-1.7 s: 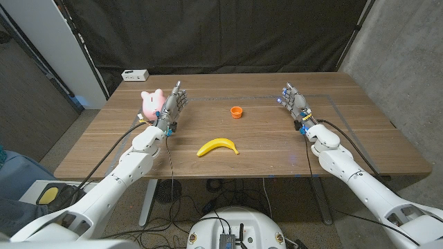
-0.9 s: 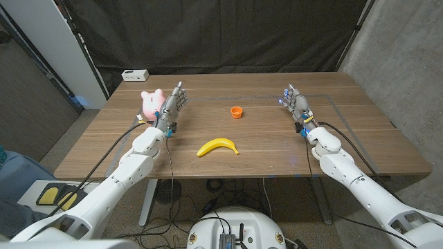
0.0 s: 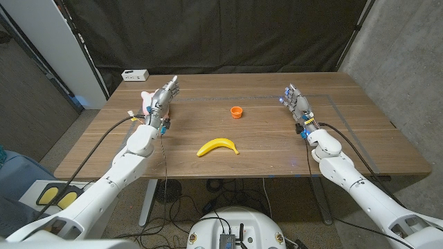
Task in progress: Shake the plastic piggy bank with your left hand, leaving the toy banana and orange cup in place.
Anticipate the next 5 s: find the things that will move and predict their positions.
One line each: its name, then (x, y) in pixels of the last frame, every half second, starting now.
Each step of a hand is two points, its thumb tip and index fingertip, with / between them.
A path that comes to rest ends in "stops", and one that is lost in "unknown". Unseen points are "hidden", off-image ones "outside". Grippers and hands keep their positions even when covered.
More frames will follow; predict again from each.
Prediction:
left robot hand: (176, 76)/(178, 82) (172, 75)/(168, 75) (168, 76)/(158, 71) (164, 80)/(149, 70) (160, 82)/(141, 68) (156, 83)/(136, 68) (155, 84)/(136, 69) (157, 89)/(138, 74) (159, 95)/(141, 80) (162, 99)/(144, 83) (165, 100)/(149, 85)

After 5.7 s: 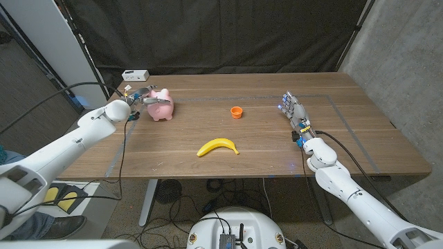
pink plastic piggy bank: (161, 105) (162, 105) (164, 105) (167, 109) (172, 110) (173, 109) (175, 104) (180, 99) (186, 97) stops
left robot hand: (170, 102)/(156, 86) (171, 102)/(160, 87) (173, 103)/(165, 88) (174, 102)/(165, 94) (171, 98)/(163, 96) (168, 97)/(162, 94) (165, 96)/(162, 93) (163, 96)/(162, 92) (161, 94)/(159, 88) (169, 86)/(159, 77) (178, 90)/(169, 73)

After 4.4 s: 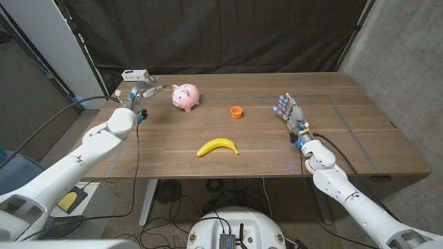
left robot hand: (167, 86)/(157, 78) (176, 89)/(167, 74) (185, 92)/(176, 70) (190, 95)/(184, 71) (186, 97)/(185, 73) (183, 100)/(187, 76) (184, 103)/(189, 79) (187, 104)/(192, 81) (190, 103)/(195, 82) (193, 101)/(194, 81) (194, 100)/(193, 81)

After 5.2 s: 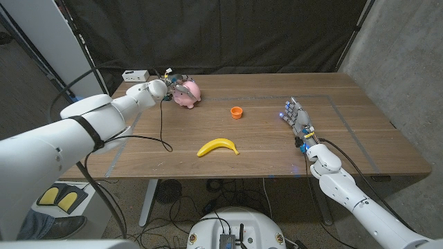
pink plastic piggy bank: (187, 93) (190, 98) (179, 95) (181, 86) (177, 82) (175, 79) (174, 77) (157, 64) (141, 52) (102, 55) (71, 73)
left robot hand: (195, 100)/(193, 80) (195, 102)/(198, 84) (187, 99)/(187, 82) (190, 91)/(192, 73) (188, 87)/(189, 68) (186, 84)/(186, 64) (185, 82)/(183, 60) (169, 68)/(159, 44) (154, 55)/(134, 27) (109, 52)/(81, 32) (70, 68)/(42, 59)
right robot hand: (292, 98)/(287, 103) (292, 97)/(287, 102) (292, 96)/(287, 102) (293, 97)/(287, 102) (295, 95)/(289, 100) (297, 93)/(291, 98) (300, 89)/(292, 93) (301, 90)/(293, 93) (302, 90)/(293, 93) (300, 91)/(293, 95) (300, 95)/(292, 98)

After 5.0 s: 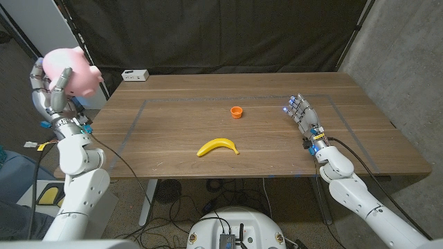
pink plastic piggy bank: (71, 73) (109, 62) (168, 44) (220, 68) (216, 78) (193, 65) (131, 54) (70, 69) (89, 67) (146, 42) (191, 62)
left robot hand: (70, 68)/(42, 59) (111, 58)/(85, 44) (179, 48)/(159, 19) (228, 82)/(235, 55) (221, 93)/(233, 68) (202, 77)/(202, 49) (143, 57)/(118, 30) (78, 63)/(39, 53) (98, 65)/(64, 52) (163, 48)/(136, 18) (202, 74)/(201, 46)
right robot hand: (300, 95)/(292, 98) (303, 97)/(296, 100) (306, 97)/(299, 100) (310, 95)/(302, 98) (310, 95)/(302, 97) (309, 94)/(301, 97) (306, 93)/(297, 96) (304, 94)/(295, 97) (304, 96)/(296, 99) (307, 97)/(300, 100) (309, 97)/(301, 100)

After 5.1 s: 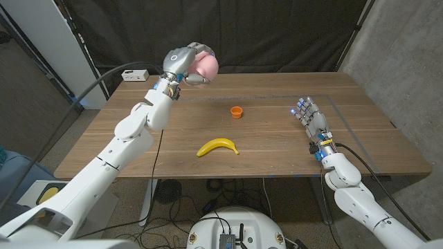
pink plastic piggy bank: (199, 68) (193, 74) (193, 84) (194, 92) (195, 97) (197, 101) (200, 106) (200, 109) (201, 112) (202, 115) (203, 116)
left robot hand: (208, 82)/(213, 55) (204, 87)/(209, 62) (204, 95)/(208, 71) (204, 100)/(207, 77) (206, 105)/(207, 83) (208, 110)/(210, 88) (210, 114)/(211, 92) (210, 118)/(211, 96) (210, 120)/(212, 99) (211, 122)/(212, 101) (212, 124)/(213, 102)

